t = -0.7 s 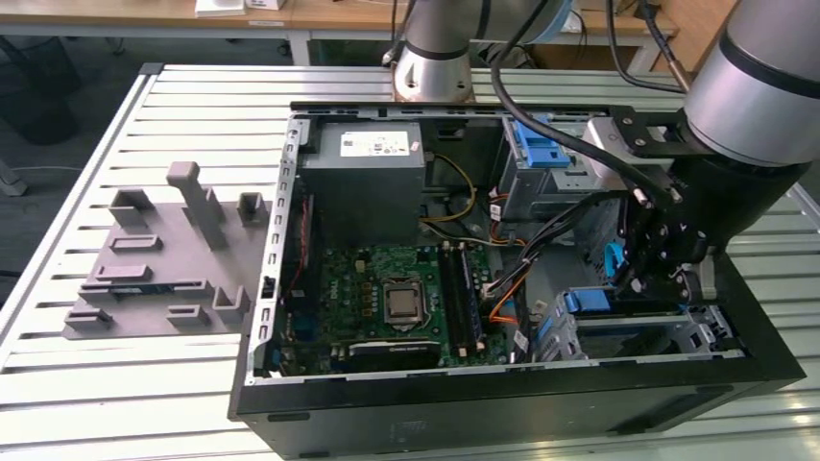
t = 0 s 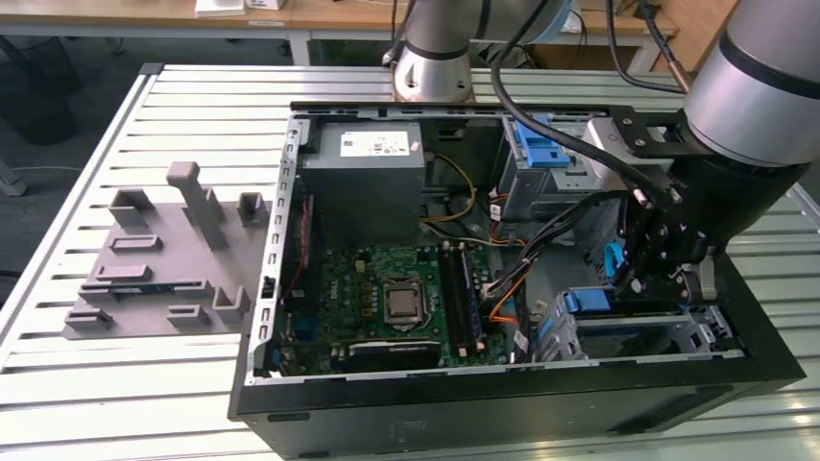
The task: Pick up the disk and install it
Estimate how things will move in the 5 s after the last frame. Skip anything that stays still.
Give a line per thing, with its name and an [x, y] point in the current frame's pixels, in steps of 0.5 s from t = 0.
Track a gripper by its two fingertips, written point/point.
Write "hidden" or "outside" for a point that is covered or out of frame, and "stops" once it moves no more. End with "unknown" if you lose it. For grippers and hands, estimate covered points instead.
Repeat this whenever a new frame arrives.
gripper: [625, 286]/[628, 292] [624, 283]/[629, 296] [623, 282]/[629, 296] [622, 279]/[630, 299] [623, 278]/[632, 298] [625, 276]/[633, 296] [626, 275]/[634, 295] [627, 273]/[635, 293] [629, 271]/[638, 291] [631, 268]/[640, 287] [636, 276]/[636, 278]

